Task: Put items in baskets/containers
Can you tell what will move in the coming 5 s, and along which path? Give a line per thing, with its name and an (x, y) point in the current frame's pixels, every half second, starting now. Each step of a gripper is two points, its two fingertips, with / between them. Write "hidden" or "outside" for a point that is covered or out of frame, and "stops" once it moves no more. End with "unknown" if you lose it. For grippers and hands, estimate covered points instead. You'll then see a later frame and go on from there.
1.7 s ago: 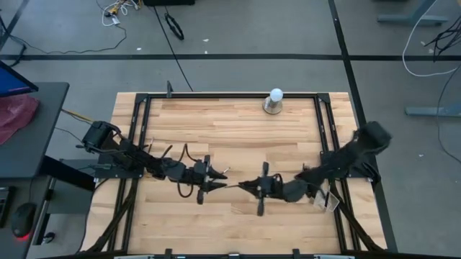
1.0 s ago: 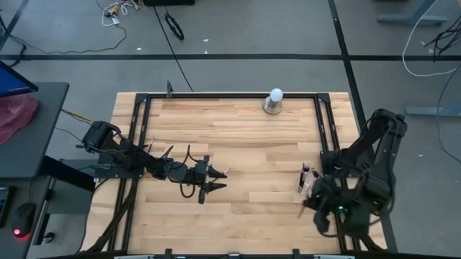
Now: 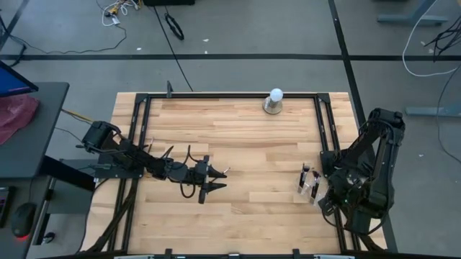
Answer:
thin black makeup brush: (218, 177) (218, 177) (218, 177) (218, 177) (219, 176) (221, 173) (223, 170) (225, 171) (229, 177) (240, 183) (288, 180)
robot's left gripper: (227, 177)/(227, 185) (225, 178)/(225, 186) (215, 177)/(216, 185) (214, 176)/(216, 183) (216, 171)/(218, 177) (216, 171)/(217, 173) (220, 172)/(220, 172) (226, 172)/(226, 173) (226, 178)/(225, 179) (226, 176)/(225, 181) (225, 172)/(225, 182)
robot's right gripper: (327, 193)/(328, 192) (329, 195)/(336, 191) (298, 196)/(302, 189) (255, 197)/(258, 188) (240, 182)/(244, 175) (242, 184)/(245, 177) (239, 189)/(242, 182) (234, 179)/(238, 172) (229, 181)/(230, 174) (237, 181)/(237, 181) (288, 179)/(289, 179)

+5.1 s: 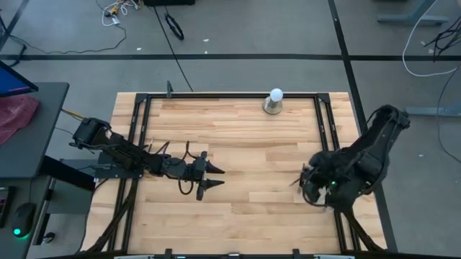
thin black makeup brush: (300, 179) (310, 181) (316, 184) (315, 186) (313, 188) hidden (313, 189) stops
robot's left gripper: (225, 173)/(225, 182) (225, 173)/(225, 182) (225, 172)/(225, 182) (225, 172)/(225, 181) (225, 172)/(225, 181) (214, 164)/(215, 174) (175, 145)/(182, 150) (160, 142)/(168, 145) (150, 142)/(158, 144) (152, 146)/(158, 147) (157, 147)/(157, 147)
robot's right gripper: (299, 176)/(299, 176) (318, 186)/(319, 186) (316, 193)/(316, 193) (314, 189)/(320, 185) (303, 186)/(309, 180) (266, 194)/(266, 183) (234, 188)/(235, 179) (233, 194)/(234, 185) (235, 199)/(235, 190) stops

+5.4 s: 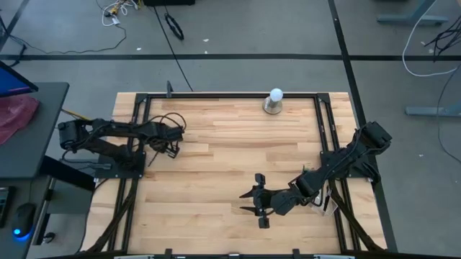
thin silver-tipped makeup brush: (156, 155) (189, 168) (198, 163) (198, 166) (198, 167) (200, 166) (201, 166) (203, 167) (204, 167) (208, 167) (218, 169)
robot's left gripper: (162, 150)/(162, 150) (197, 160)/(197, 160) (201, 159)/(202, 160) (205, 160)/(205, 169) (205, 166)/(205, 169) (213, 166)/(213, 166) (217, 165)/(217, 167) (205, 166)/(204, 173) (205, 169)/(205, 171) (209, 168)/(209, 169) (230, 167)/(230, 167)
robot's right gripper: (240, 207)/(239, 198) (240, 207)/(239, 198) (239, 207)/(239, 197) (238, 204)/(238, 194) (238, 202)/(238, 192) (248, 204)/(248, 195) (245, 201)/(246, 192) (245, 199)/(246, 190) (243, 198)/(244, 189) (246, 200)/(247, 191) (245, 184)/(247, 177)

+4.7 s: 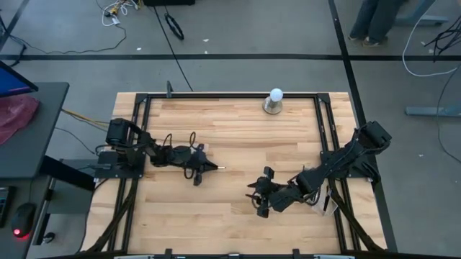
thin silver-tipped makeup brush: (211, 168) (222, 169) (233, 171) (237, 172) (247, 176) hidden (329, 194) (329, 196) (328, 198) stops
robot's left gripper: (216, 168)/(216, 168) (237, 167)/(237, 168) (241, 173)/(241, 173) (241, 172)/(241, 173) (242, 170)/(240, 177) (241, 169)/(238, 181) (241, 170)/(238, 182) (241, 169)/(238, 180) (241, 169)/(238, 180) (236, 160)/(234, 172) (228, 151)/(227, 163)
robot's right gripper: (246, 195)/(247, 186) (243, 178)/(246, 171) (245, 175)/(248, 167) (244, 173)/(245, 172) (253, 178)/(253, 177) (307, 187)/(307, 187) (337, 195)/(337, 195) (330, 194)/(335, 190) (313, 182)/(317, 176) (298, 170)/(298, 169) (285, 178)/(285, 178)

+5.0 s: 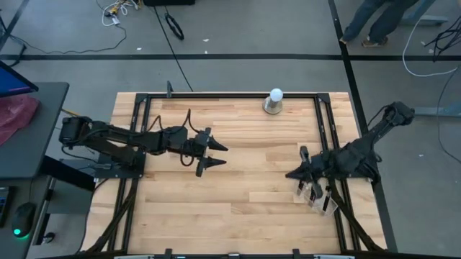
robot's left gripper: (228, 151)/(227, 163) (210, 141)/(209, 149) (204, 137)/(204, 142) (201, 139)/(200, 143) (182, 141)/(182, 141) (179, 140)/(179, 140) (181, 150)/(181, 150) (181, 146)/(181, 146) stops
robot's right gripper: (285, 178)/(285, 178) (301, 160)/(301, 160) (291, 160)/(291, 160) (288, 156)/(288, 156) (286, 154)/(286, 153) stops

